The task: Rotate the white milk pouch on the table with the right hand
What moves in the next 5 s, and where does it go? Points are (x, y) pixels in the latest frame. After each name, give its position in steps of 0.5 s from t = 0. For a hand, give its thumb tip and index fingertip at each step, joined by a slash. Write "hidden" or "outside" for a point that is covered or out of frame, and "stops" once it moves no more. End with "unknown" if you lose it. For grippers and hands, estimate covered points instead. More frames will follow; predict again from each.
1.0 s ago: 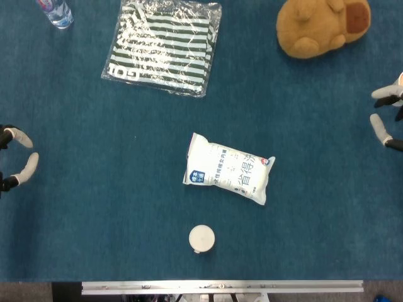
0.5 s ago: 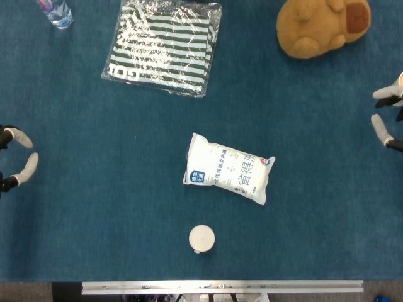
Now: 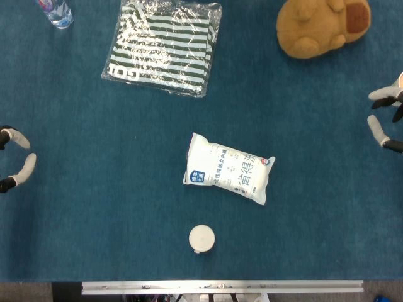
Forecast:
left robot hand: (33, 155)/(28, 147) (28, 155)/(23, 148) (30, 155)/(25, 148) (30, 154)/(25, 147) (28, 153)/(22, 146) stops
right robot hand: (370, 117)/(370, 97) (363, 118)/(361, 98) (346, 129)/(348, 105) (298, 160)/(289, 127) (275, 174)/(251, 144) (277, 182)/(249, 152) (274, 185)/(252, 150) (259, 190)/(242, 152) (257, 194)/(243, 156) stops

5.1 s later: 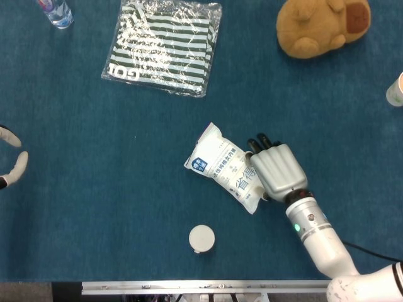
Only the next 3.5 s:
left robot hand: (25, 152)/(20, 145) (26, 153)/(20, 146) (26, 153)/(20, 146) (26, 153)/(20, 146) (26, 153)/(21, 146) (30, 152)/(25, 145) (37, 152)/(32, 144) (37, 152)/(31, 145)
right robot hand: (259, 191)/(246, 157) (260, 194)/(244, 153) (260, 194)/(246, 158) (262, 194)/(245, 154) (273, 186)/(247, 131) (305, 165)/(282, 119) (366, 161)/(355, 117) (395, 162)/(392, 119)

